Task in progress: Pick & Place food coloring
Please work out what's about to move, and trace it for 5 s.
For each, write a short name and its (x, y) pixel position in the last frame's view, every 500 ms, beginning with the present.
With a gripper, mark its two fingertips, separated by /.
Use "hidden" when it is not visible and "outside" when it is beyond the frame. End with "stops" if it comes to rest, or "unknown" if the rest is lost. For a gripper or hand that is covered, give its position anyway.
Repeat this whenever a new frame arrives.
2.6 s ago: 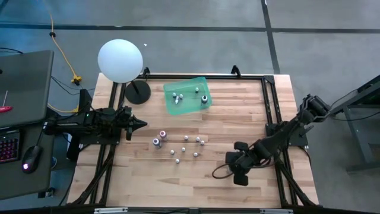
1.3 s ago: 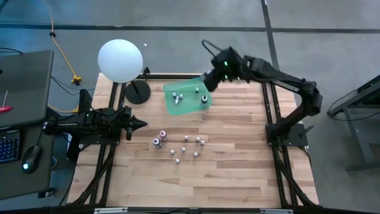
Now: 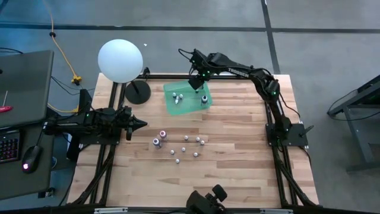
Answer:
right gripper: (199, 86)/(203, 81) (199, 85)/(203, 81) (199, 85)/(203, 80) (199, 85)/(203, 80) (198, 87)/(205, 78) (202, 91)/(208, 81) (207, 96)/(212, 85) (213, 100)/(216, 89) (210, 136)/(211, 124) (207, 144)/(206, 134) (204, 146)/(203, 137)

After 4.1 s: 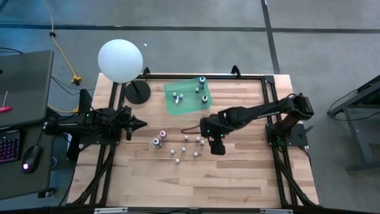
small white-capped food coloring bottle: (202, 143) (202, 143) (202, 143) (202, 143) (202, 143) hidden hidden hidden hidden (198, 118) (197, 95)
right gripper: (210, 143)/(210, 131) (206, 145)/(206, 135) (203, 146)/(203, 137) (203, 146)/(202, 138) (203, 146)/(202, 138) (202, 146)/(202, 139) (202, 145)/(202, 140) (202, 145)/(202, 141) (202, 144)/(202, 141) (199, 128)/(199, 124) (195, 97)/(197, 94)

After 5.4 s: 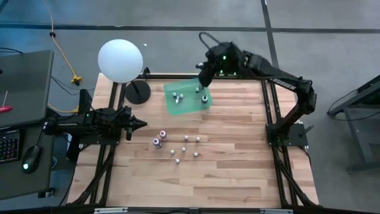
right gripper: (197, 68)/(199, 64) (192, 69)/(193, 65) (187, 75)/(189, 71) (187, 83)/(189, 80) (191, 86)/(193, 83) (192, 85)/(194, 82) (191, 86)/(192, 83) (187, 88)/(189, 85) (185, 90)/(187, 88) (185, 94)/(187, 91) (186, 95)/(188, 92)

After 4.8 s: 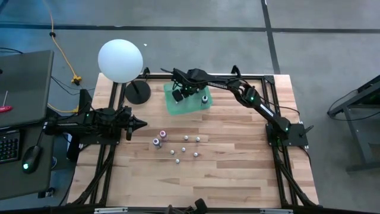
right gripper: (186, 95)/(188, 92) (186, 96)/(188, 93) (185, 96)/(189, 91) (184, 89)/(188, 83) (185, 84)/(188, 78) (194, 108)/(196, 100) (201, 130)/(201, 122) (199, 143)/(198, 136) stops

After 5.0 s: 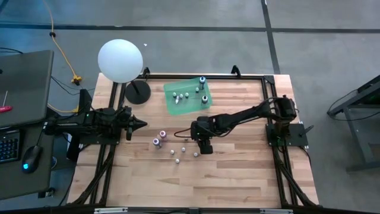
small white-capped food coloring bottle: hidden hidden hidden hidden hidden hidden (195, 132) (192, 121) (188, 103) (187, 84) (187, 64)
right gripper: (198, 143)/(198, 136) (198, 142)/(198, 137) (198, 141)/(198, 138) (198, 141)/(197, 138) (197, 140)/(197, 137) (197, 139)/(196, 136) (195, 136)/(195, 132) (191, 123)/(191, 120) (186, 105)/(186, 102) (185, 85)/(186, 82) (184, 66)/(186, 62)

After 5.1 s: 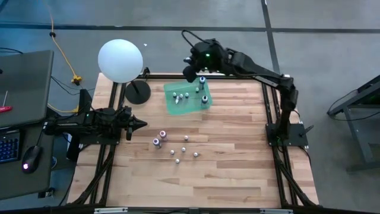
right gripper: (184, 62)/(186, 58) (183, 78)/(185, 74) (188, 87)/(190, 84) (194, 92)/(196, 89) (197, 95)/(199, 92) (197, 96)/(199, 93) (197, 96)/(199, 93) (197, 96)/(199, 93) (197, 96)/(199, 92) (196, 96)/(200, 91) (196, 92)/(201, 86)

